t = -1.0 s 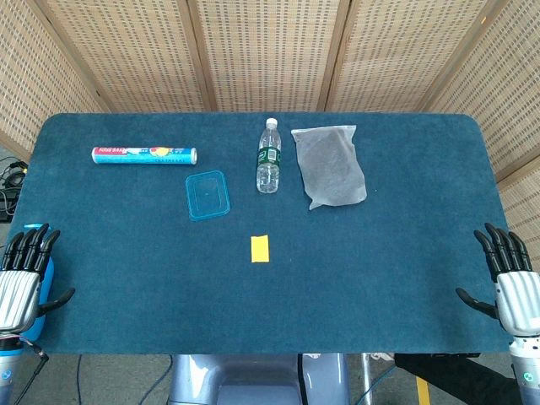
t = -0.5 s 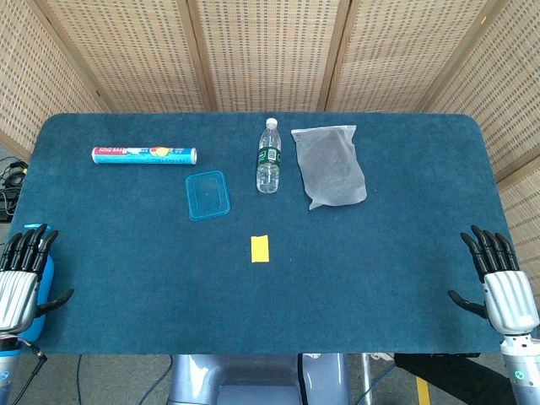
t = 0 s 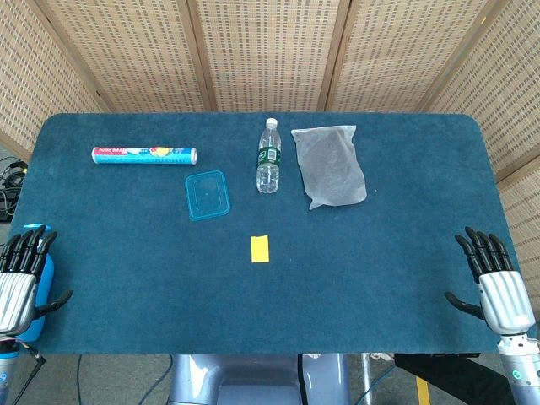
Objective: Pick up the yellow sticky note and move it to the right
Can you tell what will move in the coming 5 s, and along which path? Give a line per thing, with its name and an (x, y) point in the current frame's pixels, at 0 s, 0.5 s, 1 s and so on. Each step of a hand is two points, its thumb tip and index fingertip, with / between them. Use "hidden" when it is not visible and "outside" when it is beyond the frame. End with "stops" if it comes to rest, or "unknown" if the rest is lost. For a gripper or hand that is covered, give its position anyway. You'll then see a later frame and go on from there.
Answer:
left robot hand: (72, 291)/(56, 232) (73, 289)/(57, 231) (72, 287)/(55, 228) (67, 286)/(47, 227) (62, 284)/(39, 225) stops
right robot hand: (445, 293)/(456, 235) (413, 283)/(411, 226) (357, 281)/(335, 229) (301, 286)/(273, 236) (273, 273)/(251, 226) (261, 265)/(245, 220) (259, 264)/(245, 220) (262, 260)/(249, 220) (262, 248)/(249, 217) (268, 250)/(254, 224) (267, 265)/(258, 242)

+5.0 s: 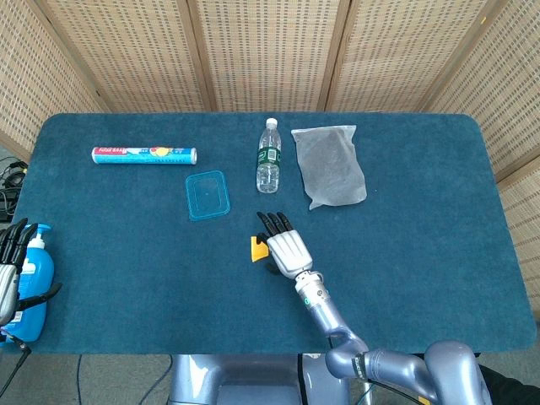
yellow sticky note: (260, 249) (260, 249) (260, 249) (259, 247) (259, 247) (258, 248) (256, 249) (250, 245) (250, 235) (271, 223) (320, 234)
right robot hand: (267, 265)/(258, 242) (265, 262)/(257, 243) (260, 258)/(257, 245) (258, 255)/(258, 249) (260, 255)/(260, 251) (258, 255)/(259, 251) (256, 254)/(256, 249) (252, 248)/(249, 244) (252, 238)/(249, 234) (271, 228)/(270, 224) (321, 241)/(322, 236)

